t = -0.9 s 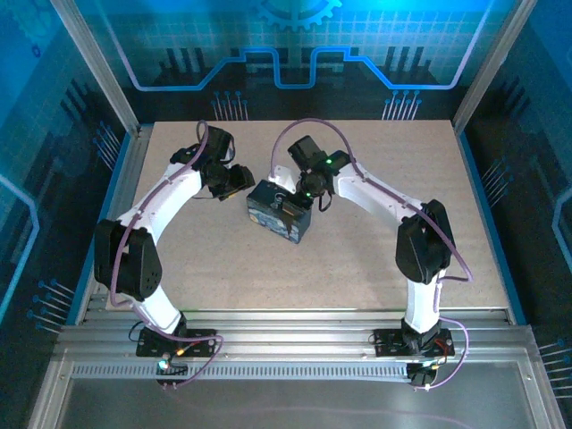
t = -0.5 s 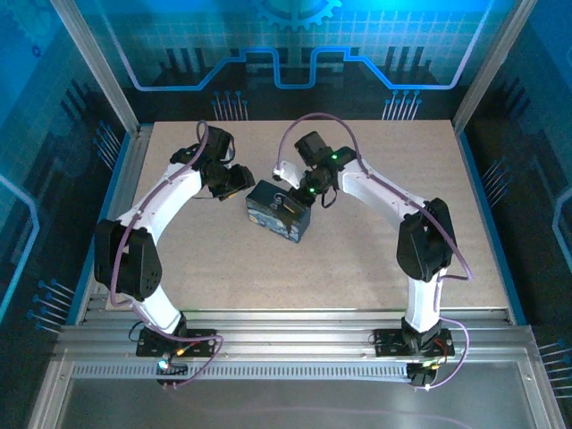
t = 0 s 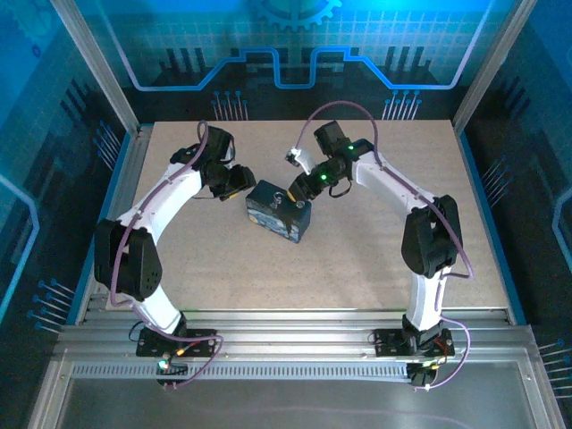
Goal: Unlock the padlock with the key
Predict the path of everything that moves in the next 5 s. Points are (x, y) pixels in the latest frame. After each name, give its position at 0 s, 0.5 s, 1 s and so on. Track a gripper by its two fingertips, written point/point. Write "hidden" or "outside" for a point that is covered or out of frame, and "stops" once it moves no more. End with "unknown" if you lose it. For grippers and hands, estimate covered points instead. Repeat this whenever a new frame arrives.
small dark padlock: (285, 198) (284, 198) (283, 197) (280, 196) (303, 191) (344, 186) (361, 204) (361, 206) hidden hidden hidden
small keys on a ring: (299, 204) (298, 204) (297, 203) (293, 202) (314, 198) (352, 194) (361, 214) (357, 217) stops
robot's right gripper: (290, 196)/(292, 194) (291, 197)/(295, 195) (289, 198)/(292, 196) (287, 195)/(288, 194) (285, 185)/(287, 185) (346, 187)/(348, 187) (361, 202)/(371, 205) (314, 187)/(338, 178) (284, 214)/(300, 190) (284, 219)/(299, 195) (286, 212)/(300, 199)

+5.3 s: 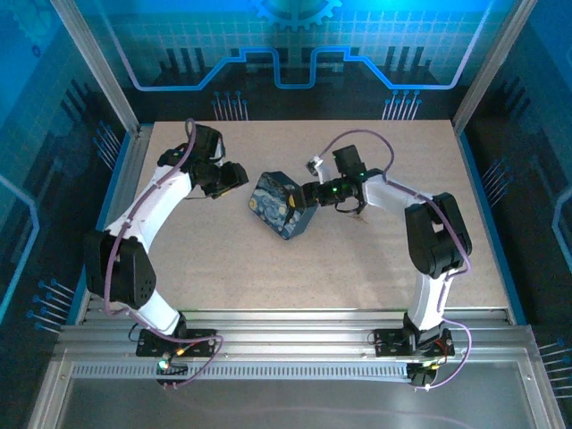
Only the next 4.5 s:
robot's left gripper: (230, 189)/(244, 182) (245, 201)/(260, 196) (250, 203)/(265, 197) (252, 201)/(266, 195) (249, 200)/(263, 194) (241, 198)/(255, 191) (203, 186)/(231, 173) (181, 211)/(211, 209) (188, 202)/(217, 202) (188, 199)/(217, 199)
robot's right gripper: (291, 202)/(304, 200) (293, 201)/(304, 207) (294, 204)/(307, 210) (295, 202)/(313, 207) (287, 215)/(307, 214) (277, 219)/(298, 216) (321, 195)/(347, 192) (373, 204)/(404, 202) (371, 204)/(401, 201) (369, 202)/(398, 198)

